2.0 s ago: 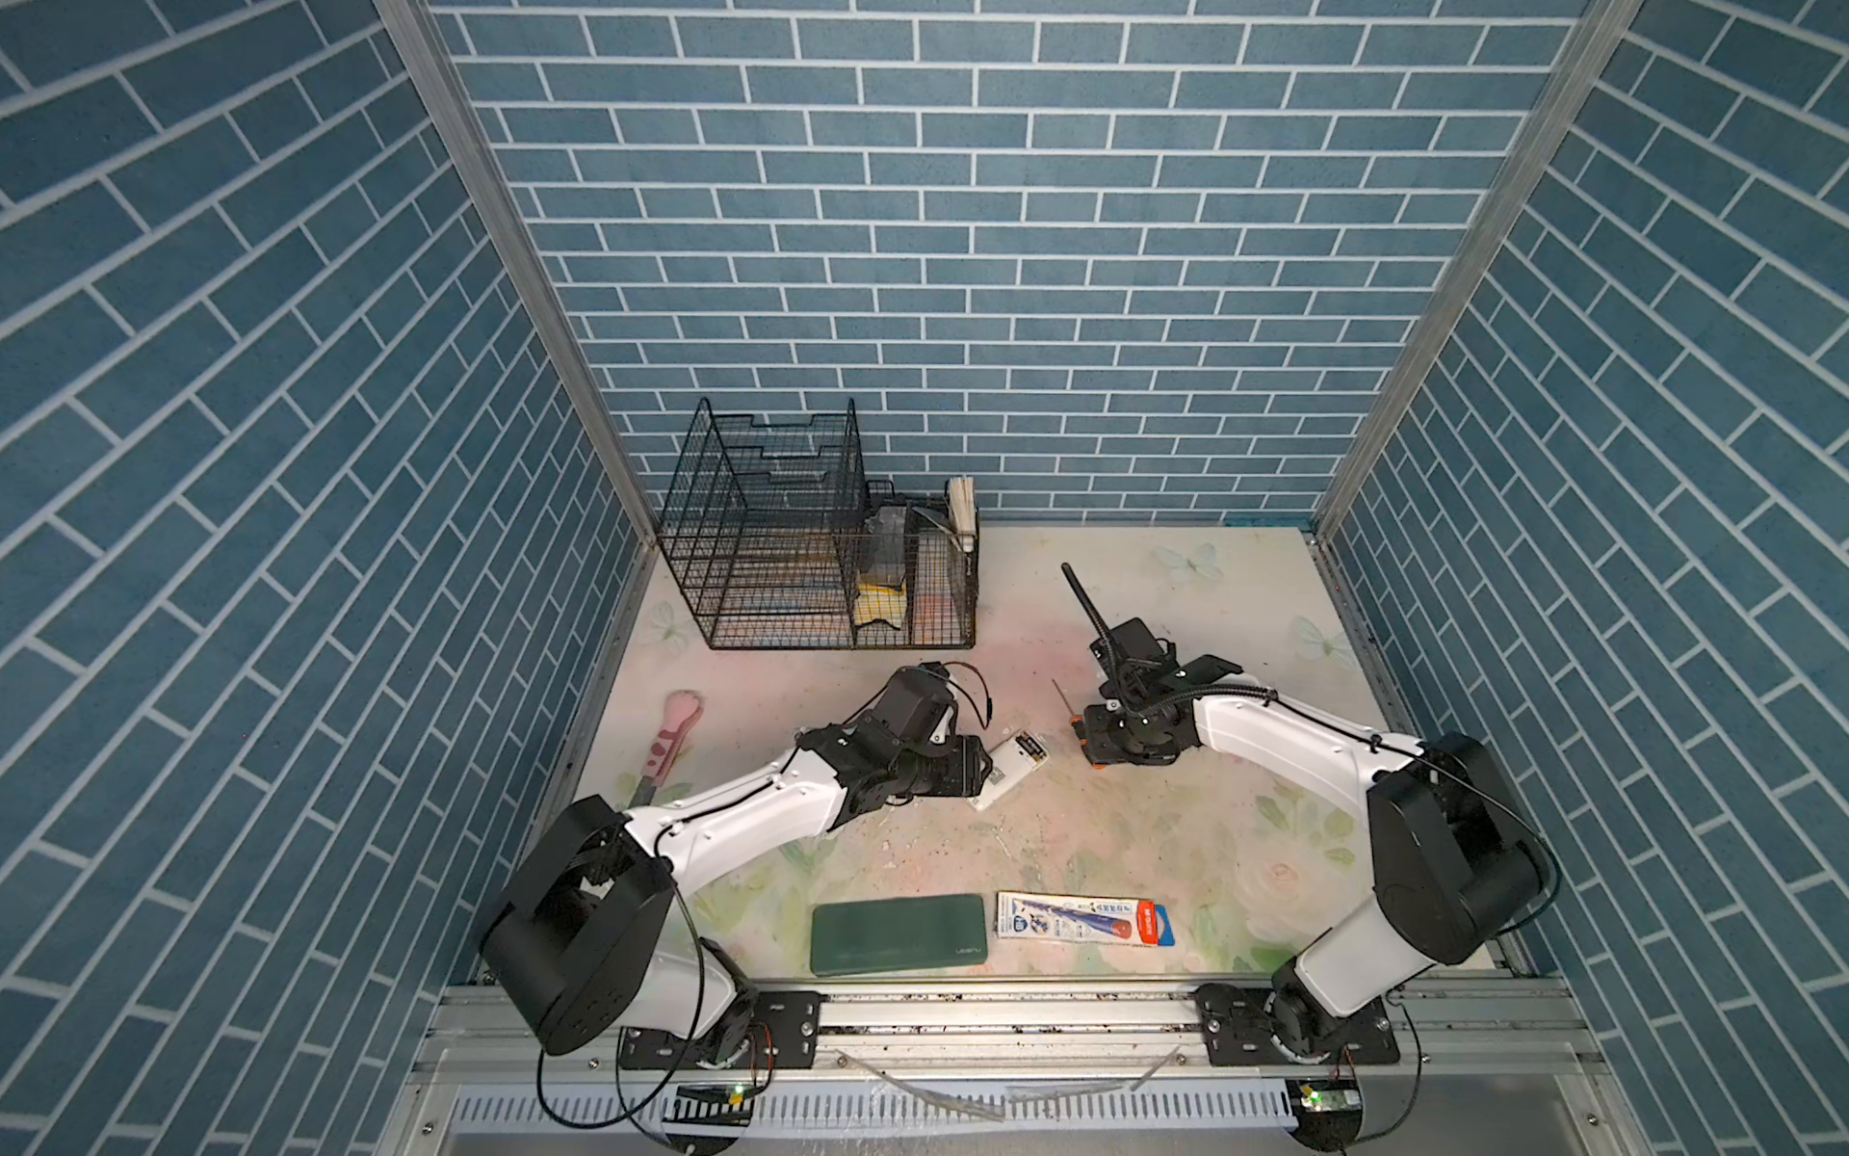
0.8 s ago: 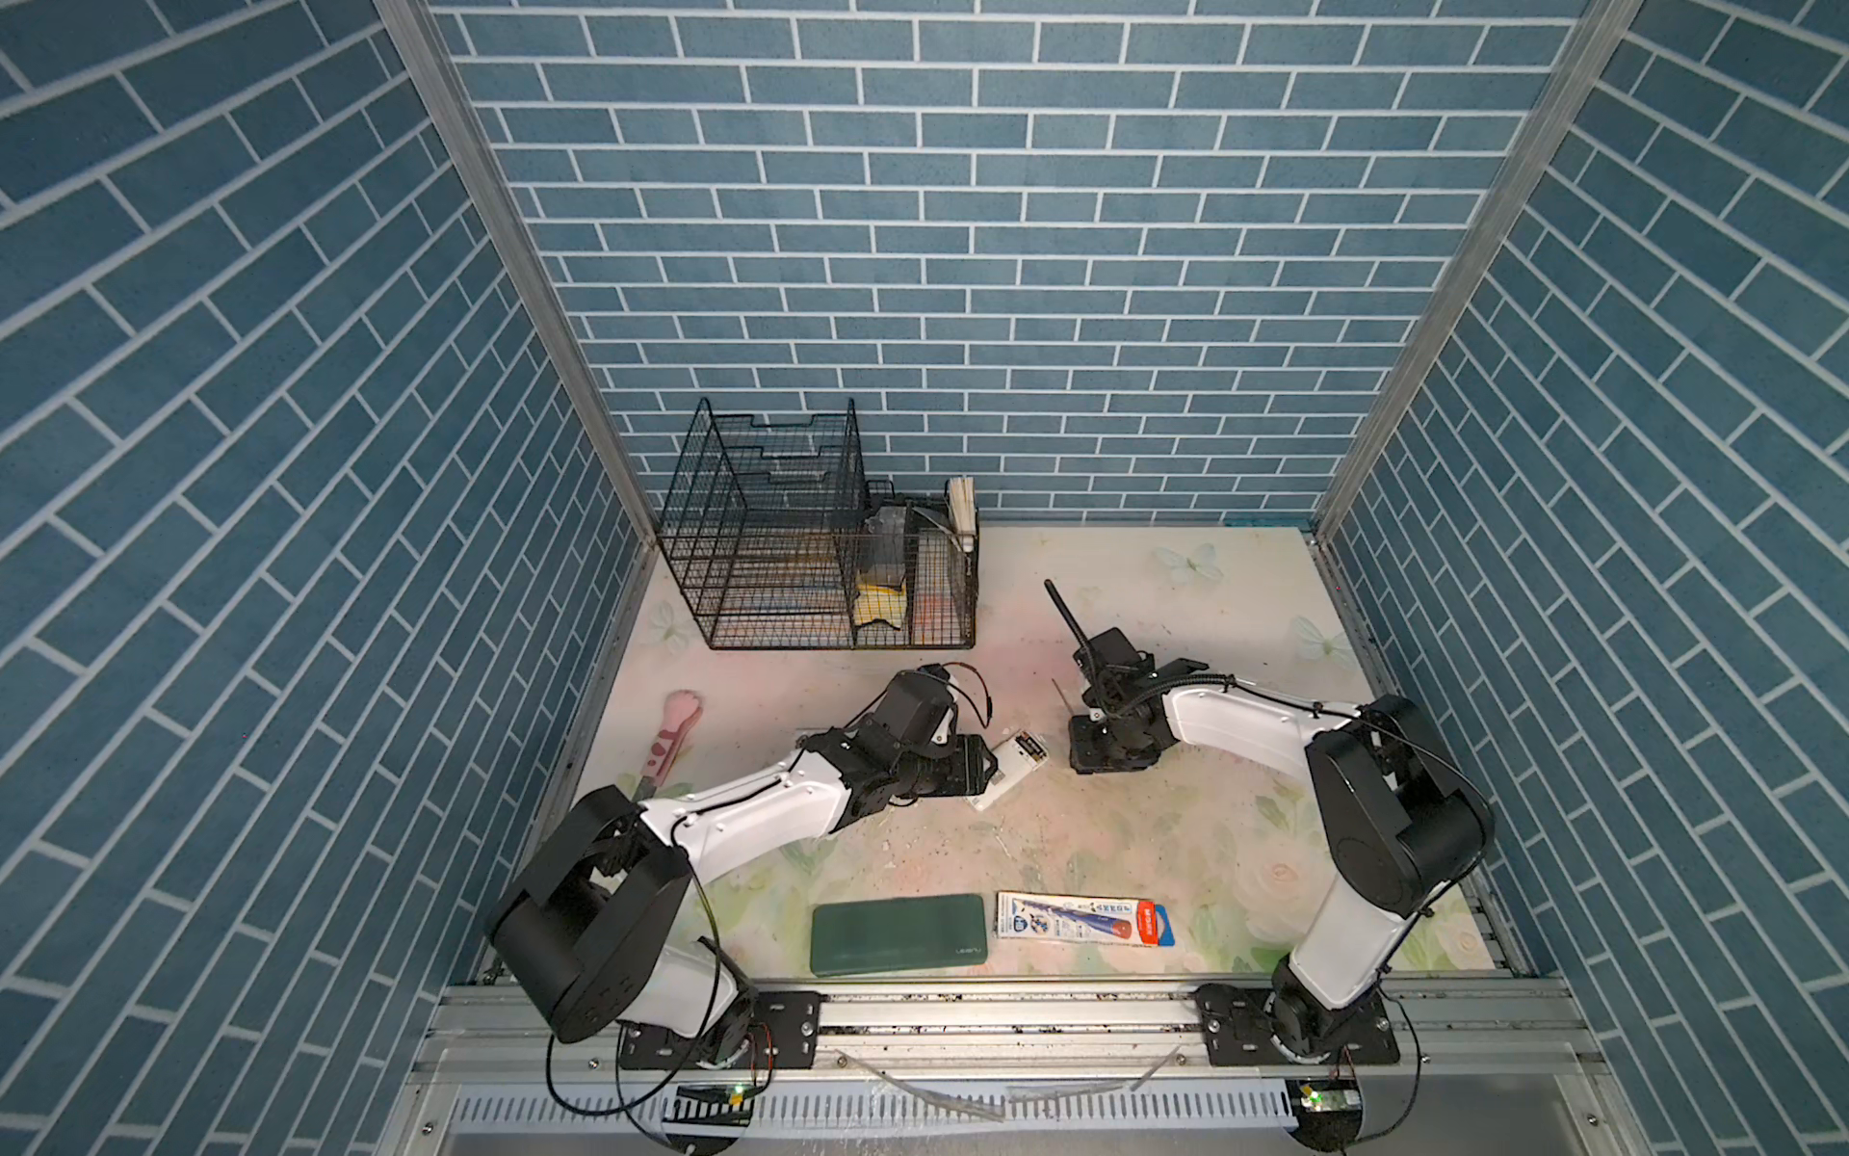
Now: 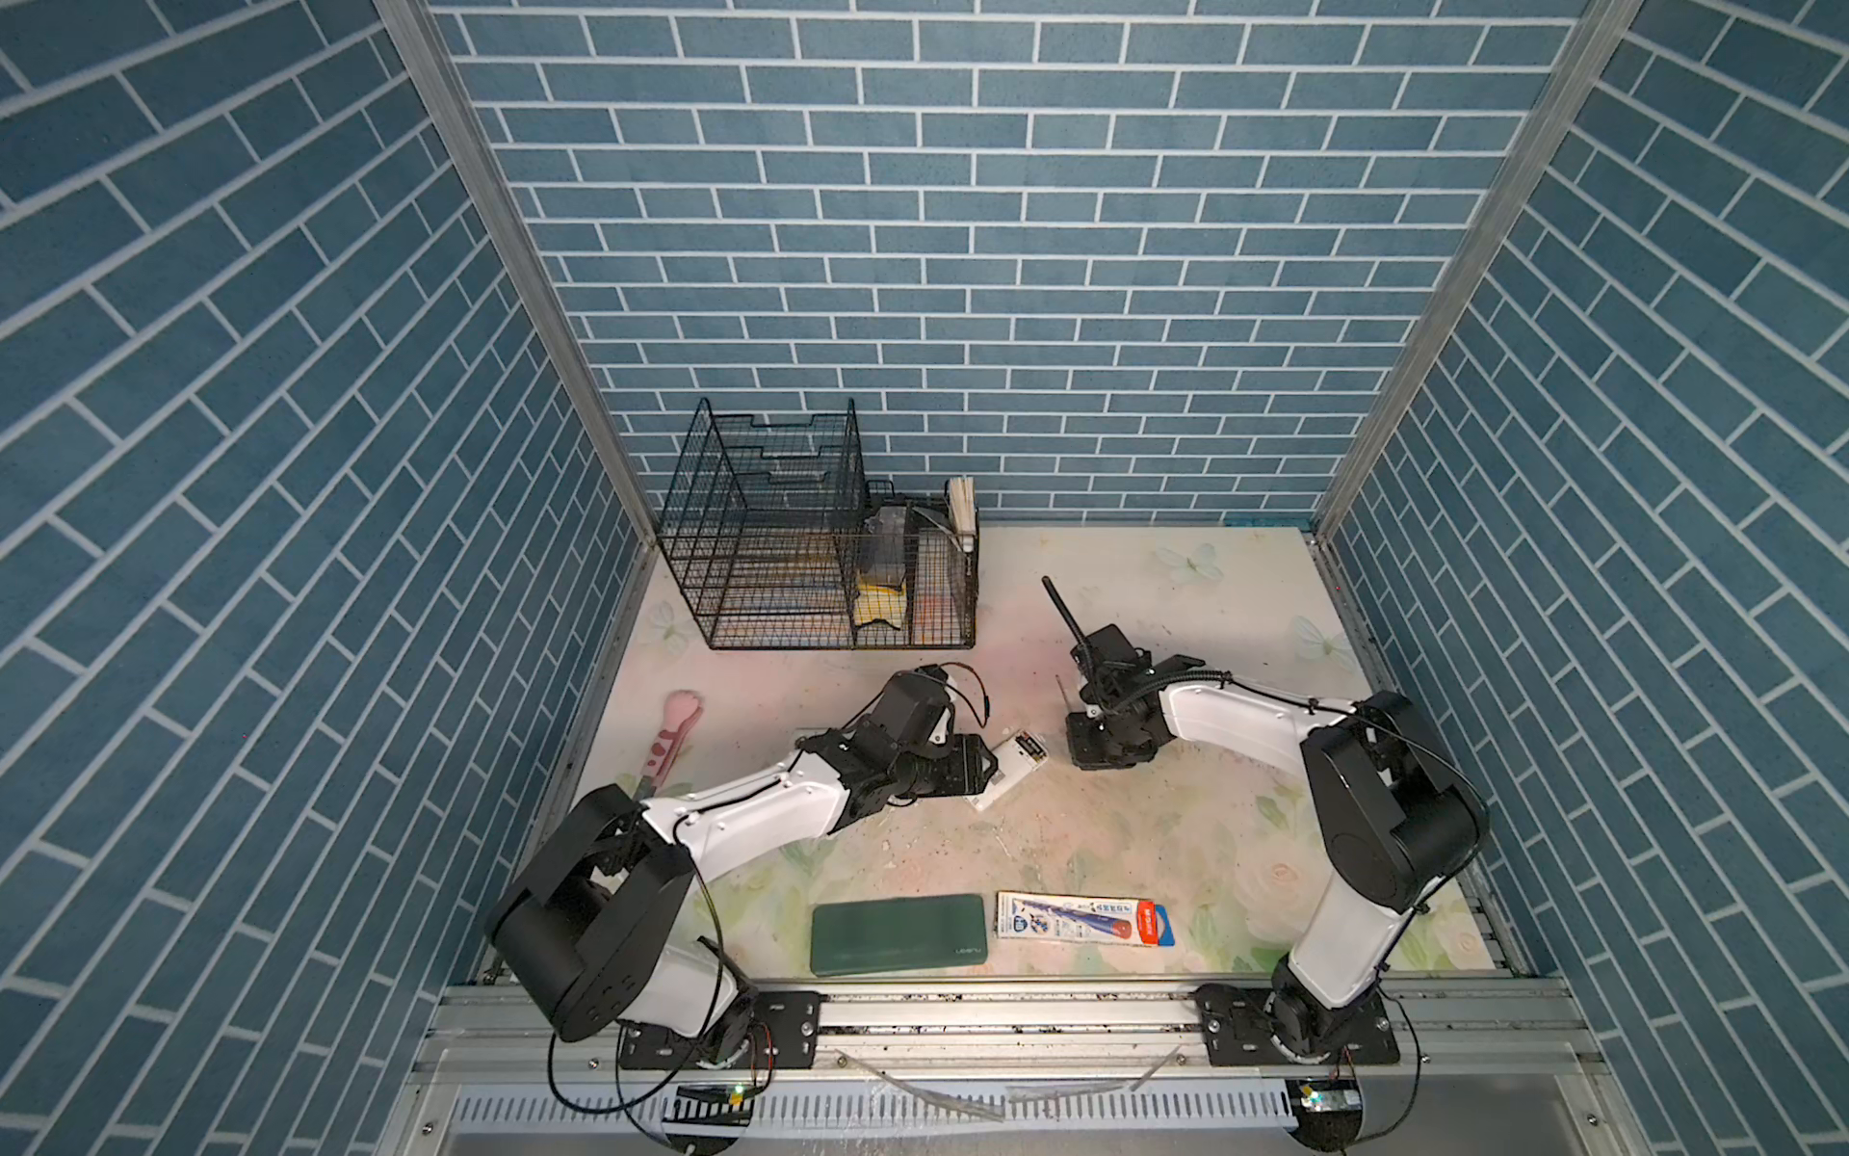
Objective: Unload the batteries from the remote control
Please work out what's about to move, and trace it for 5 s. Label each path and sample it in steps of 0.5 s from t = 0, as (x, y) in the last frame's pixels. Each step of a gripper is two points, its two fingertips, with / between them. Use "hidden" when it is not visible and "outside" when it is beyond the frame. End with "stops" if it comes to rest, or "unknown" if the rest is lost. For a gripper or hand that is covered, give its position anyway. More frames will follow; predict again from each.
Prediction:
orange and black screwdriver: (1072, 717) (1063, 710) (1057, 700) (1057, 701) (1057, 702) (1064, 683) (1070, 663) (1077, 643) stops
robot's left gripper: (960, 766)/(996, 763) (991, 754)/(1023, 748) (1033, 716)/(1059, 705) (1049, 699)/(1070, 688) (1061, 693)/(1068, 688) (1062, 685)/(1068, 680) (1078, 633)/(1083, 627) stops
robot's right gripper: (1075, 760)/(1091, 759) (1072, 761)/(1088, 760) (1061, 744)/(1077, 742) (1058, 746)/(1074, 744) (1060, 744)/(1076, 742) (1056, 735)/(1081, 734) (1069, 714)/(1095, 727) (1085, 669)/(1100, 684) (1085, 655)/(1098, 670) (1088, 641)/(1097, 656) (1084, 634)/(1090, 649)

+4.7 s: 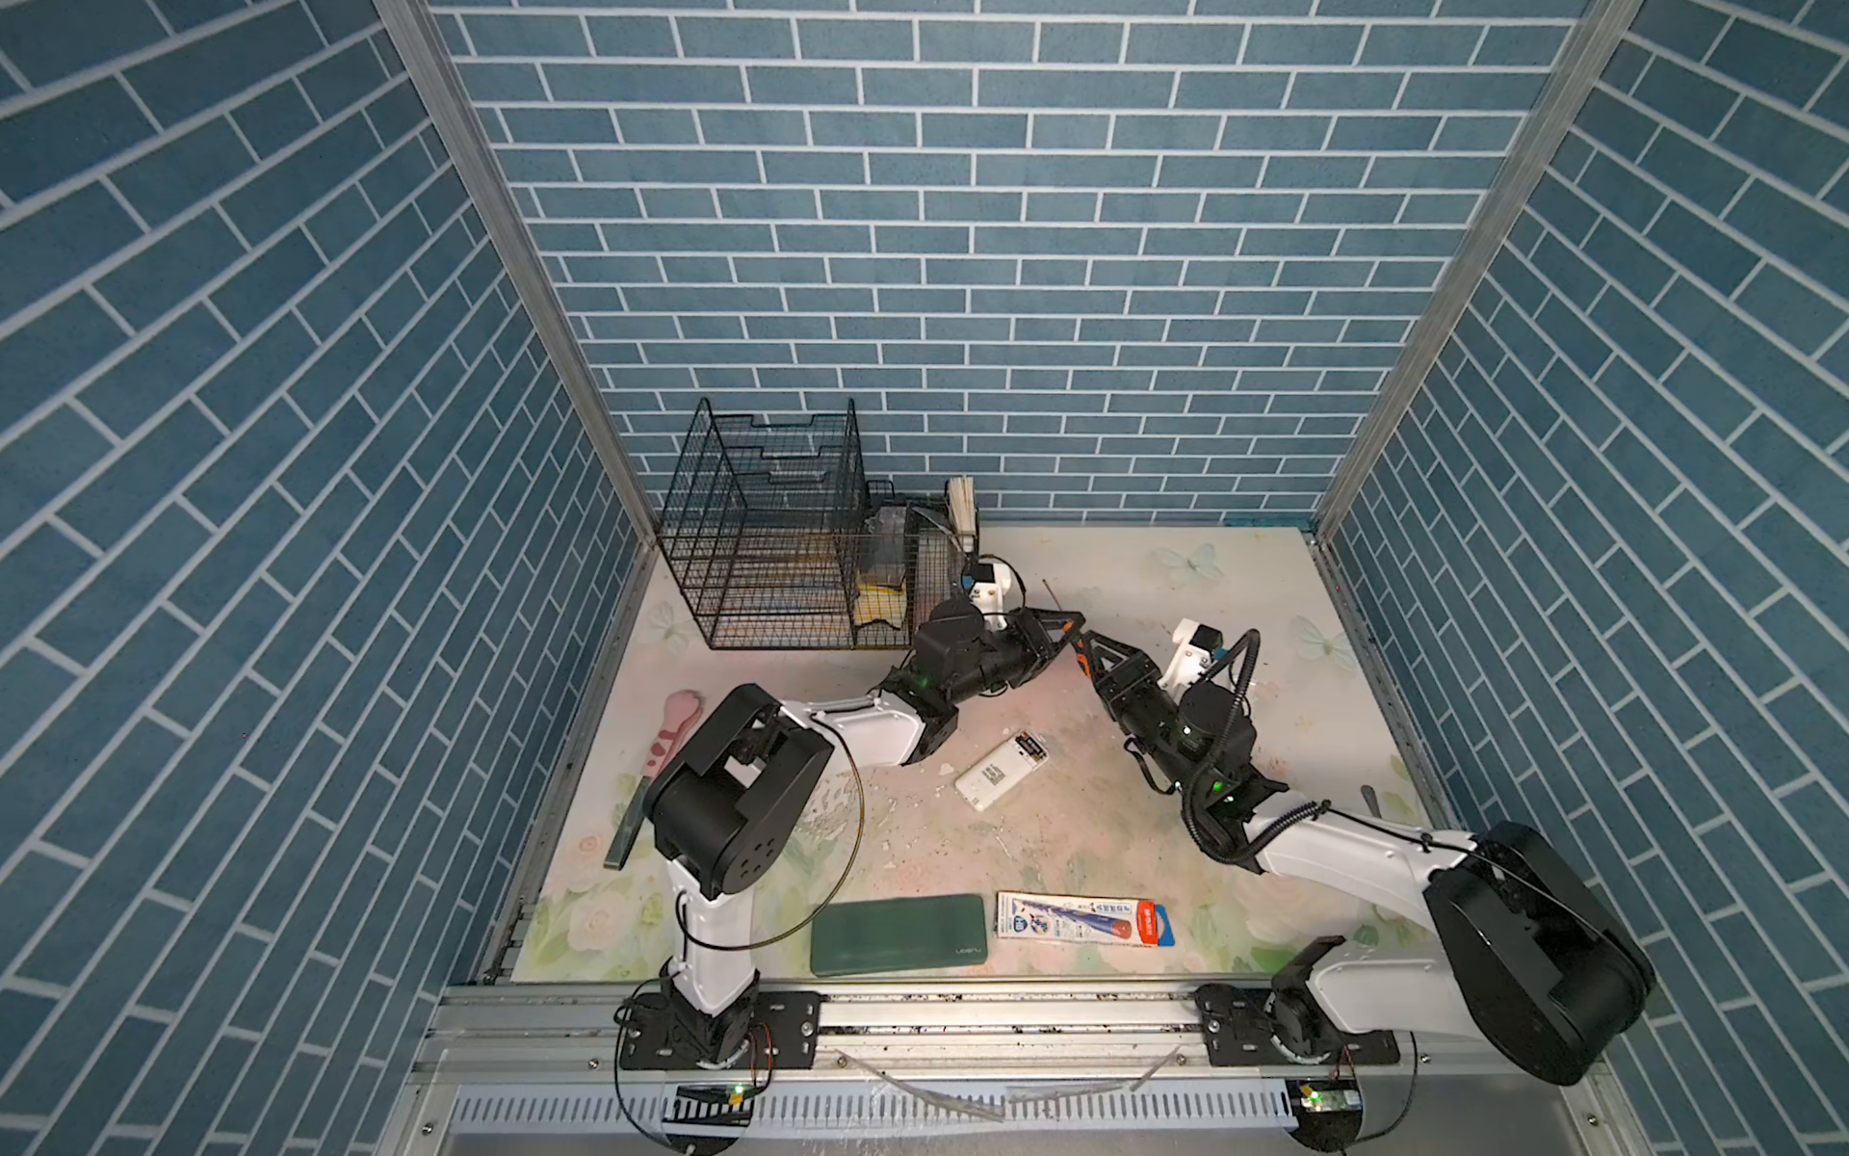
orange and black screwdriver: (1075, 636) (1075, 636) (1075, 636) (1075, 636) (1077, 638) (1096, 657) (1103, 701) (1113, 727) stops
robot's left gripper: (1078, 622)/(1083, 616) (1078, 624)/(1083, 619) (1078, 625)/(1083, 620) (1078, 625)/(1083, 619) (1074, 628)/(1081, 620) (1060, 648)/(1076, 636) (1011, 702)/(1049, 697) (963, 755)/(1014, 764) (972, 750)/(1022, 777) (972, 769)/(1020, 800) (972, 779)/(1010, 805)
robot's right gripper: (1090, 634)/(1096, 648) (1084, 632)/(1088, 647) (1082, 634)/(1086, 647) (1081, 635)/(1084, 645) (1082, 635)/(1085, 646) (1102, 652)/(1108, 664) (1107, 691)/(1120, 700) (1116, 726)/(1133, 731) stops

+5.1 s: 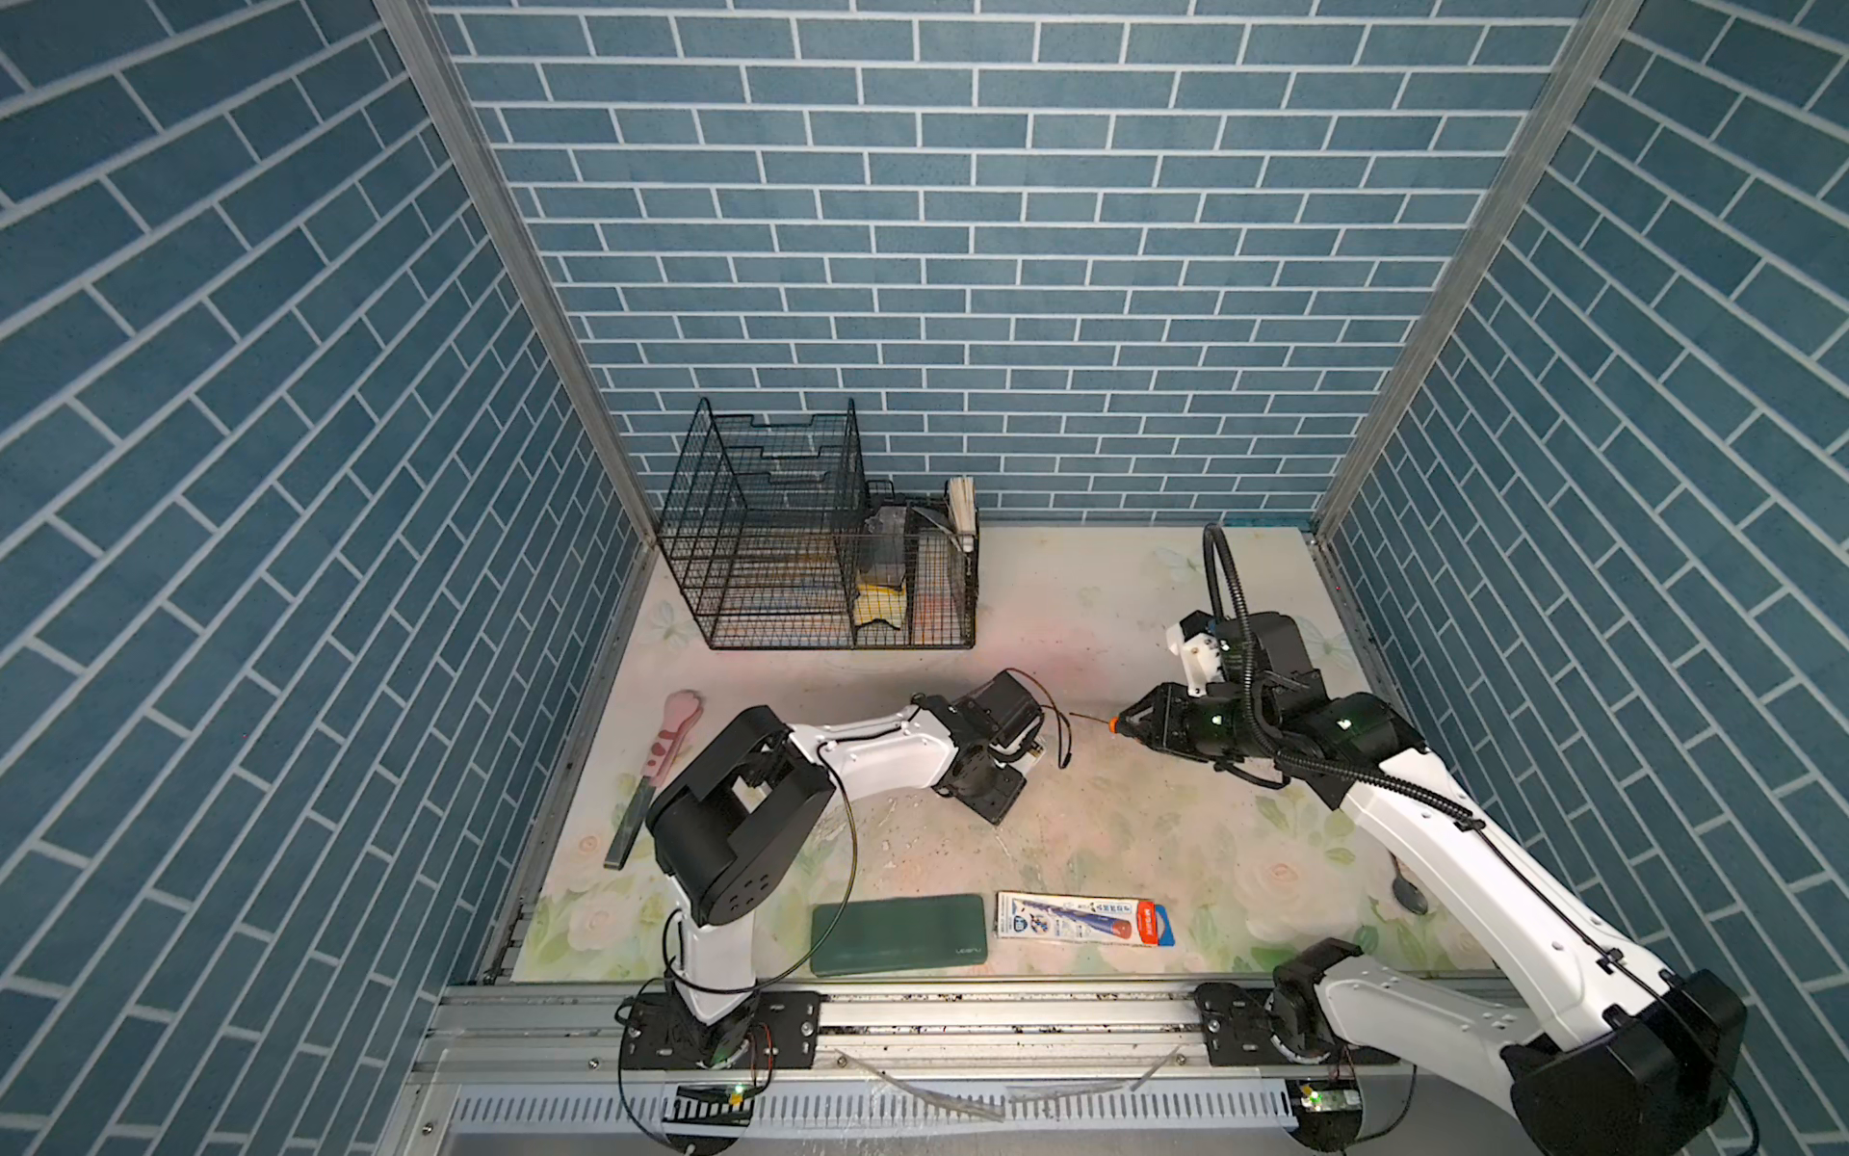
orange and black screwdriver: (1121, 725) (1115, 734) (1098, 746) stops
robot's right gripper: (1123, 719)/(1139, 723) (1118, 730)/(1134, 735) (1103, 738)/(1118, 744) stops

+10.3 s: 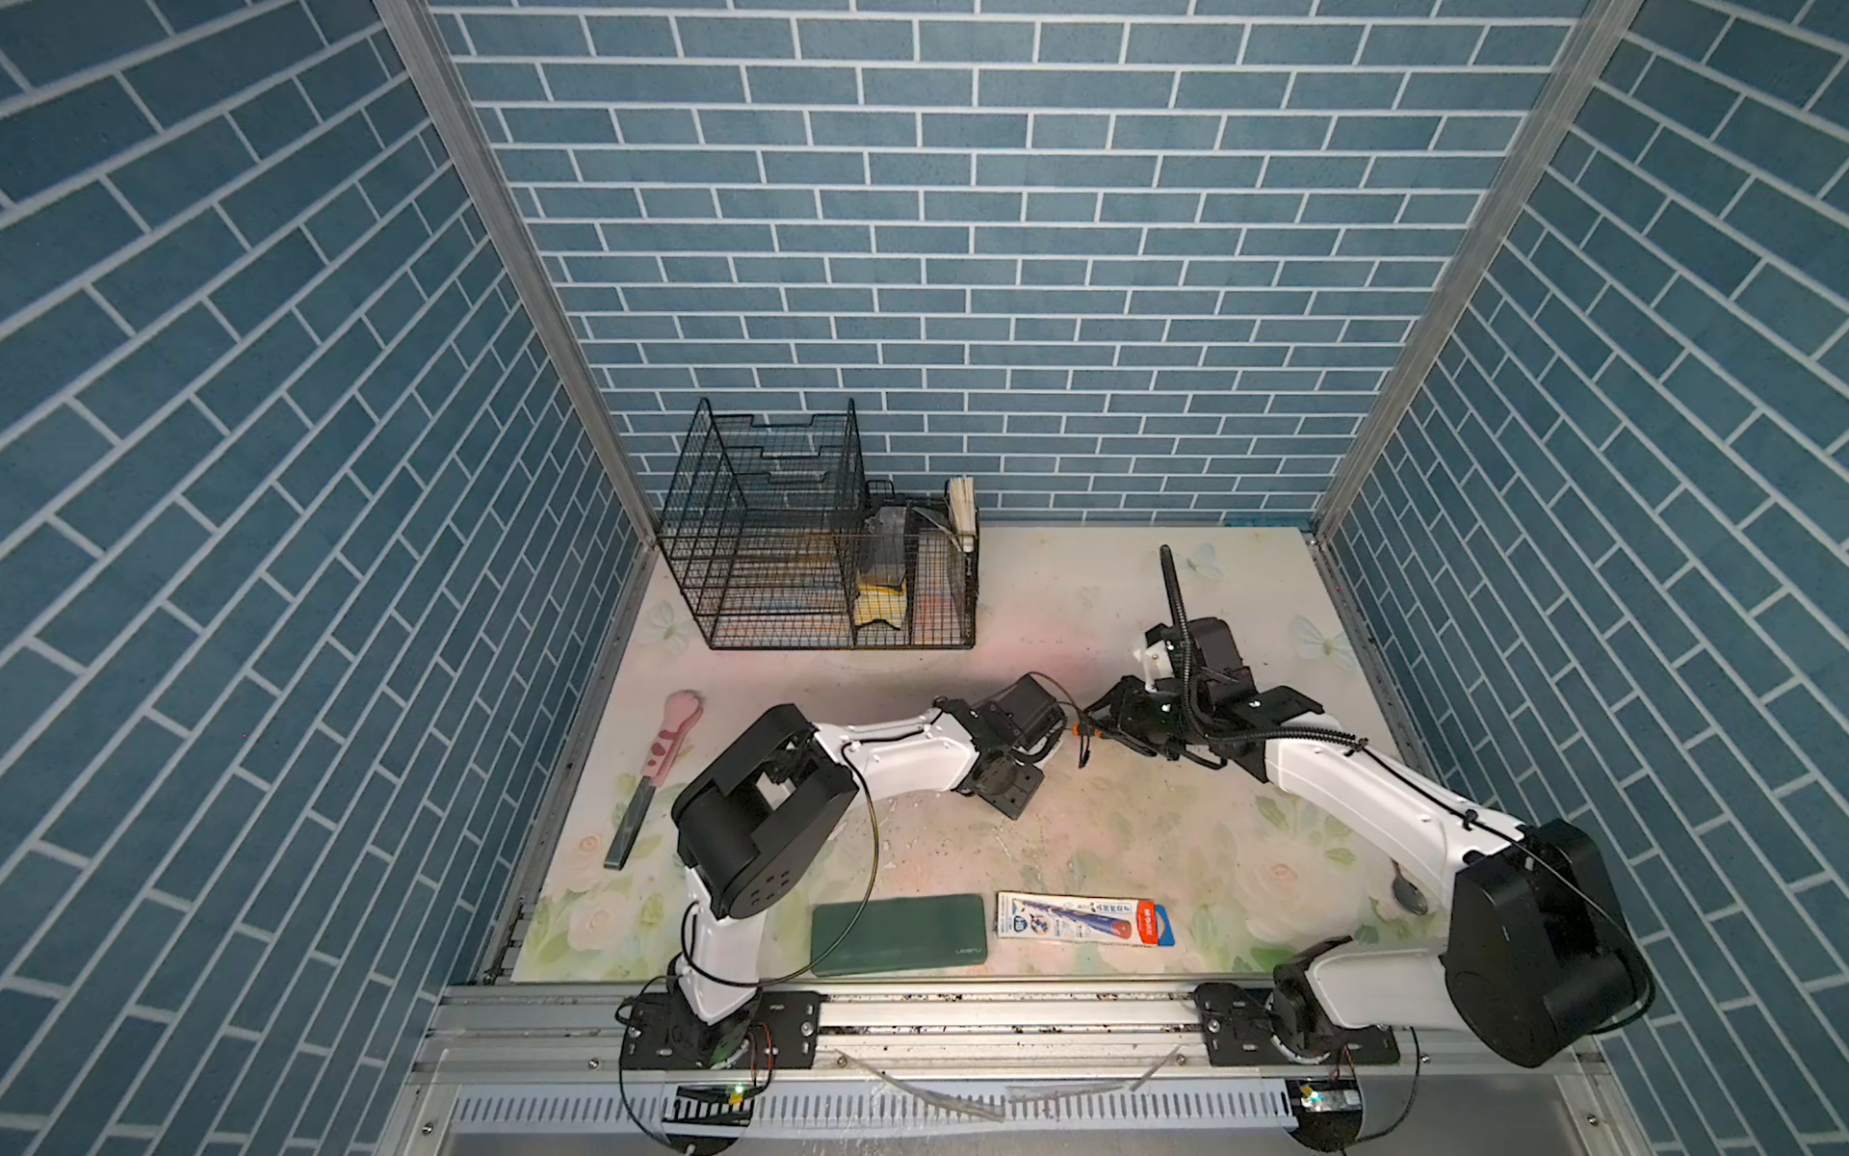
orange and black screwdriver: (1089, 725) (1089, 716) (1094, 716) (1101, 720) (1111, 732) (1116, 752) (1121, 772) (1114, 768) stops
robot's left gripper: (992, 776)/(1023, 798) (994, 775)/(1024, 797) (975, 770)/(1022, 799) (950, 749)/(999, 774) (960, 752)/(1000, 770) (964, 735)/(1009, 748) stops
robot's right gripper: (1086, 715)/(1099, 723) (1087, 708)/(1100, 715) (1101, 700)/(1114, 708) (1106, 711)/(1119, 719) (1115, 724)/(1129, 731) (1129, 747)/(1144, 752) (1126, 761)/(1140, 767) (1119, 759)/(1134, 764) (1110, 759)/(1125, 764) stops

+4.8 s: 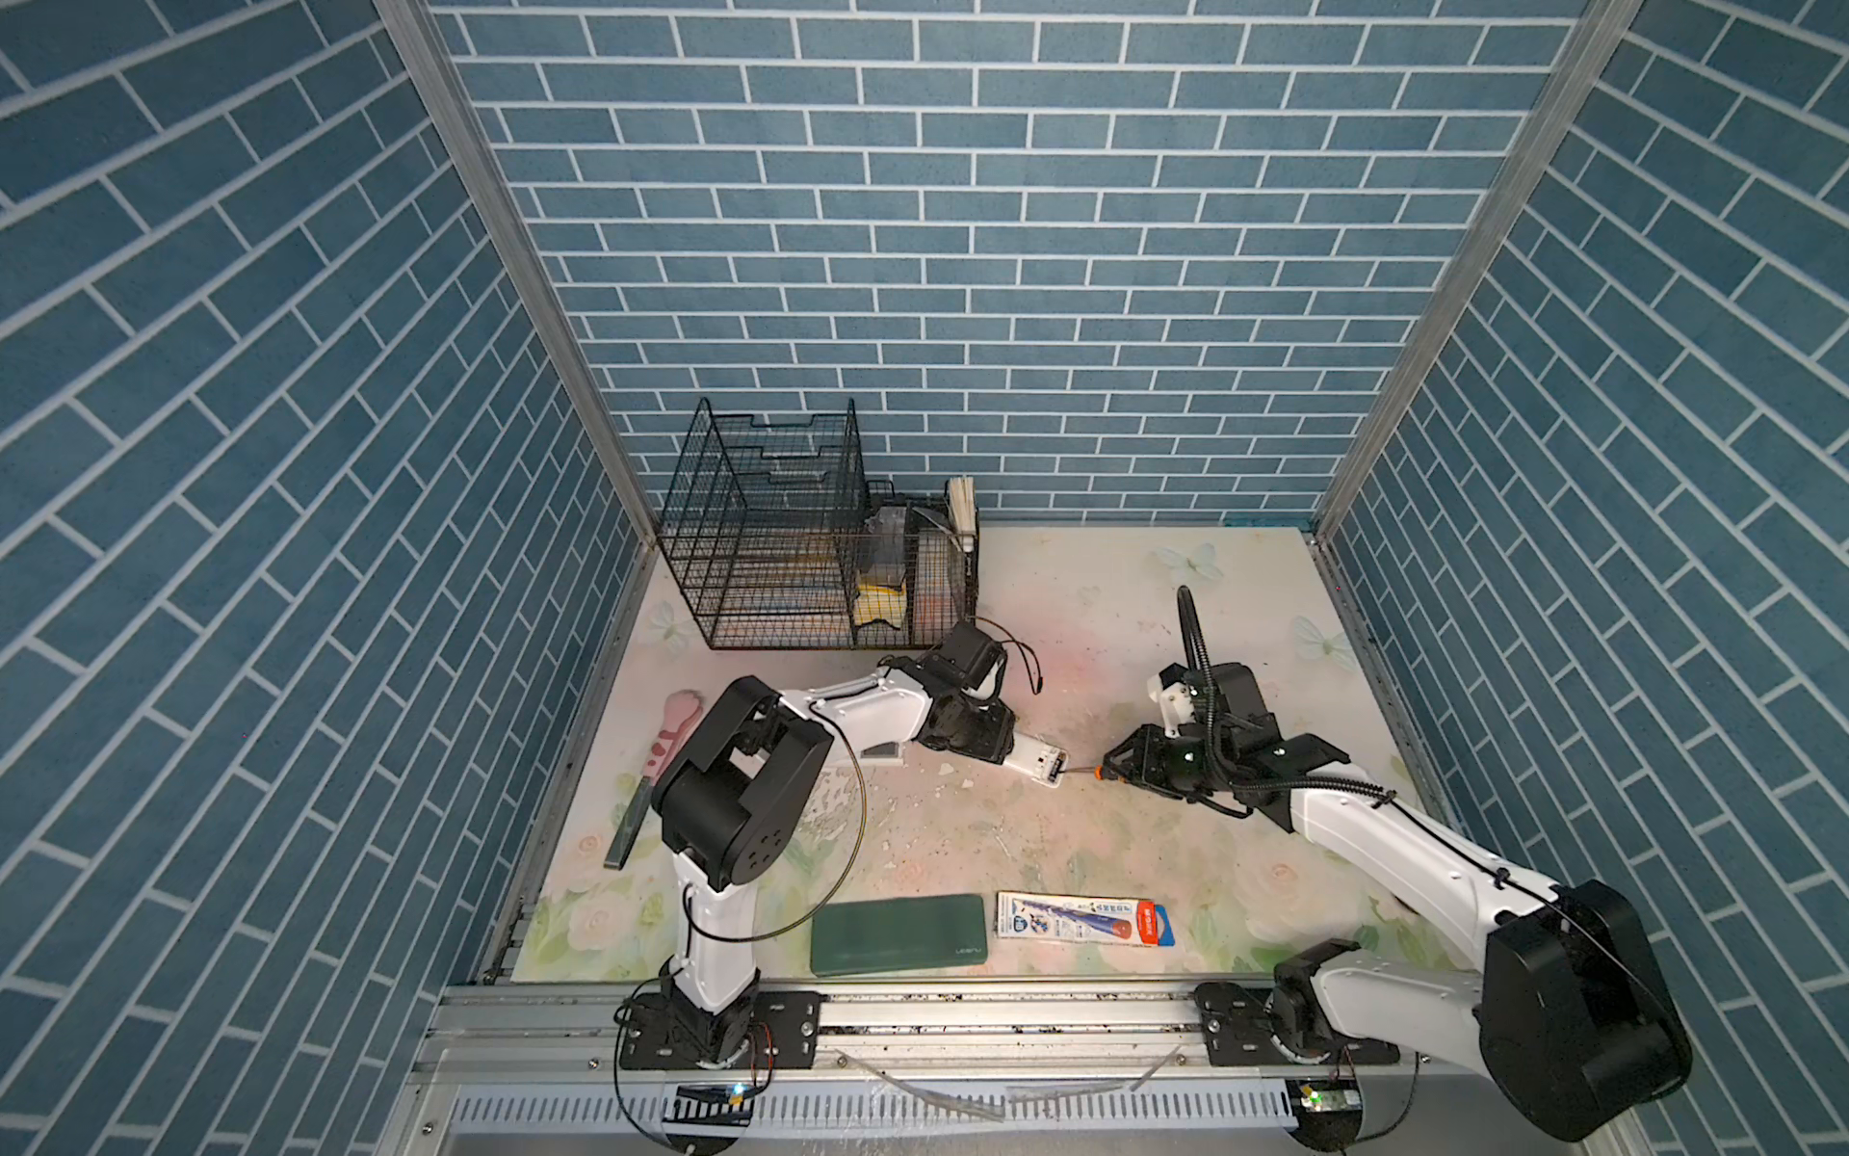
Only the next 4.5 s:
orange and black screwdriver: (1104, 772) (1095, 766) (1090, 775) (1081, 777) (1071, 770) (1064, 759) (1071, 745) (1083, 731) (1111, 709) (1131, 690)
small black battery: hidden (1026, 754) (1026, 754) (1026, 754) (1026, 754) (1026, 747) (1033, 733) (1040, 720) stops
robot's right gripper: (1106, 762)/(1120, 767) (1097, 758)/(1111, 763) (1094, 765)/(1108, 770) (1084, 770)/(1098, 774) (1070, 760)/(1083, 765) (1068, 748)/(1081, 753) (1074, 735)/(1087, 741) (1088, 724)/(1101, 730) (1132, 697)/(1144, 705) (1127, 683)/(1137, 692)

